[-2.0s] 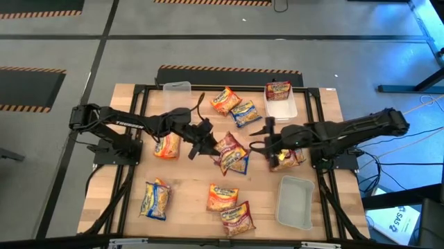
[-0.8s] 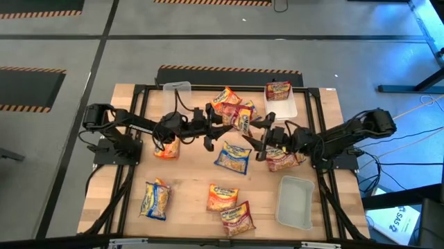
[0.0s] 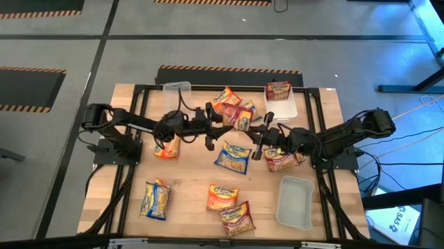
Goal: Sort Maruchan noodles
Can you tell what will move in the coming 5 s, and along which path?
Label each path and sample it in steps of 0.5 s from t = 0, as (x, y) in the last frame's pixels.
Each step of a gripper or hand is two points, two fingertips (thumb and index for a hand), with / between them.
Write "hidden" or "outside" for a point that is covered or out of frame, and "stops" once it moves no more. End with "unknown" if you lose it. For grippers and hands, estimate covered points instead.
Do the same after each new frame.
maroon Maruchan noodle packet: (237, 117) (231, 134) (231, 150) (229, 151) (228, 149) (224, 146) (225, 145) (227, 144) (225, 144) (224, 142) (230, 137)
robot's left gripper: (233, 119)/(233, 127) (214, 121)/(215, 131) (213, 122)/(214, 132) (219, 132)/(221, 142) (221, 137)/(221, 150) (224, 142)/(224, 153) (224, 144)/(224, 151) (224, 141)/(224, 149) (224, 141)/(224, 149) (224, 140)/(224, 148) (218, 136)/(218, 144)
robot's right gripper: (241, 128)/(241, 128) (242, 140)/(242, 140) (242, 150)/(242, 150) (242, 150)/(242, 150) (239, 149)/(239, 149) (236, 148)/(236, 148) (236, 150)/(236, 145) (234, 151)/(234, 135) (226, 154)/(226, 142) (227, 146)/(227, 144) (235, 141)/(235, 140)

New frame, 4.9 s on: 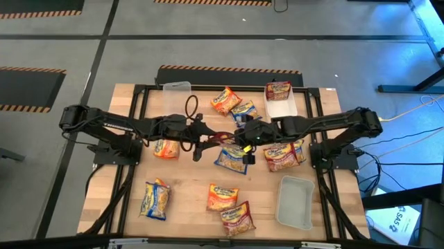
maroon Maruchan noodle packet: (226, 139) (243, 129) (268, 100) (279, 92) (279, 94) (281, 95) (281, 97) stops
human hand: outside outside outside outside (317, 239)/(329, 241) (316, 235)/(327, 239) (313, 234)/(324, 233) (310, 234)/(321, 227) outside outside outside
robot's left gripper: (219, 136)/(219, 144) (214, 139)/(214, 147) (214, 143)/(214, 152) (215, 142)/(215, 151) (215, 142)/(215, 151) (215, 142)/(215, 151) (216, 142)/(216, 150) (216, 142)/(216, 150) (216, 142)/(216, 151) (219, 151)/(219, 159) (224, 159)/(223, 167)
robot's right gripper: (233, 142)/(233, 141) (251, 131)/(251, 130) (272, 103)/(272, 102) (283, 98)/(283, 97) (281, 98)/(281, 98) (282, 98)/(282, 97) (279, 100)/(279, 99) (286, 96)/(287, 88) (274, 102)/(277, 95) (251, 145)/(251, 137) (249, 173)/(247, 165)

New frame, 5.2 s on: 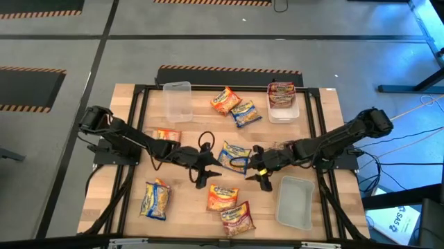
maroon Maruchan noodle packet: (237, 219) (237, 219) (237, 219) (237, 219) (236, 219) (234, 219) (234, 222) (232, 224) (227, 213) (223, 203) (223, 200)
robot's left gripper: (223, 166)/(222, 174) (220, 196)/(217, 205) (219, 219)/(217, 228) (222, 220)/(220, 229) (223, 215)/(223, 224) (223, 216)/(223, 224) (220, 216)/(219, 224) (217, 209)/(215, 218) (219, 202)/(218, 212) (219, 203)/(217, 216) (217, 198)/(216, 211)
robot's right gripper: (245, 180)/(244, 171) (248, 204)/(248, 191) (249, 218)/(251, 207) (242, 224)/(244, 213) (238, 223)/(239, 213) (236, 218)/(237, 215) (239, 222)/(239, 219) (239, 226)/(239, 222) (234, 216)/(233, 212) (230, 207)/(229, 203) (229, 207)/(229, 205)

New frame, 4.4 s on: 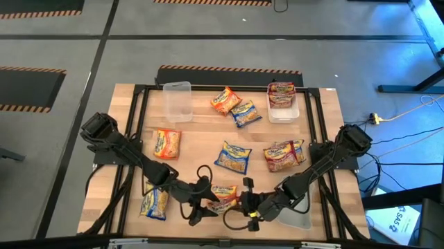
maroon Maruchan noodle packet: (223, 203) (223, 200) (222, 197) (220, 195) (214, 192) (208, 189) (209, 187) (213, 185) (214, 184) stops
robot's left gripper: (219, 203)/(218, 216) (218, 200)/(217, 214) (210, 192)/(209, 206) (202, 191)/(202, 205) (209, 188)/(208, 203) (214, 185)/(213, 198) (213, 188)/(212, 197) (212, 186)/(211, 195) (213, 177)/(213, 186) stops
robot's right gripper: (230, 208)/(230, 204) (228, 208)/(228, 205) (229, 205)/(229, 204) (228, 195)/(228, 195) (221, 191)/(221, 191) (215, 188)/(215, 188) (220, 194)/(220, 189) (228, 203)/(226, 184) (211, 187)/(212, 171) (211, 190)/(211, 177) (212, 185)/(212, 182)

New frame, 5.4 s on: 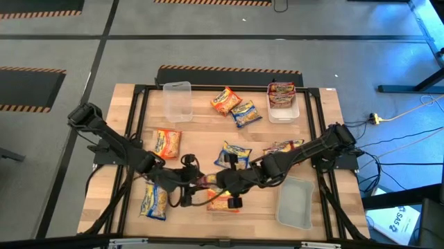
maroon Maruchan noodle packet: (213, 181) (228, 177) (250, 141) (277, 107) (282, 101) (282, 103) stops
robot's left gripper: (209, 179)/(209, 188) (204, 183)/(203, 192) (204, 178)/(203, 187) (209, 166)/(208, 175) (210, 161)/(210, 170) (210, 160)/(211, 169) (211, 161)/(211, 170) (211, 161)/(211, 170) (213, 159)/(213, 168) (218, 160)/(218, 168) (218, 165)/(218, 173)
robot's right gripper: (219, 187)/(219, 185) (233, 182)/(232, 180) (256, 143)/(256, 141) (282, 113)/(283, 112) (287, 106)/(287, 105) (288, 111)/(288, 110) (285, 110)/(286, 106) (285, 101)/(287, 94) (286, 115)/(289, 109) (282, 137)/(285, 131) (283, 141)/(287, 135)

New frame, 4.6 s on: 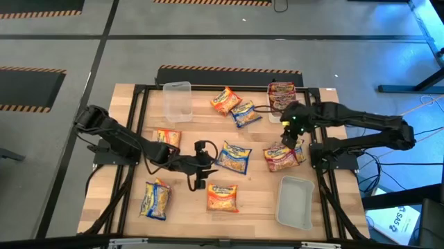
maroon Maruchan noodle packet: (281, 156) (281, 156) (281, 156) (280, 156) (276, 152) (265, 141) (259, 144) (252, 146) (246, 147) (246, 149) (246, 151)
robot's left gripper: (218, 162)/(218, 170) (218, 165)/(218, 173) (218, 165)/(218, 174) (218, 165)/(218, 173) (218, 164)/(218, 172) (220, 154)/(222, 165) (225, 150)/(227, 162) (234, 149)/(236, 161) (243, 144)/(246, 155) (243, 147)/(245, 155) (243, 152)/(243, 155)
robot's right gripper: (281, 136)/(284, 130) (283, 143)/(288, 135) (283, 152)/(289, 145) (282, 151)/(284, 149) (279, 144)/(279, 144) (271, 137)/(271, 137) (264, 140)/(264, 140) (257, 142)/(257, 142) (254, 142)/(254, 142) stops

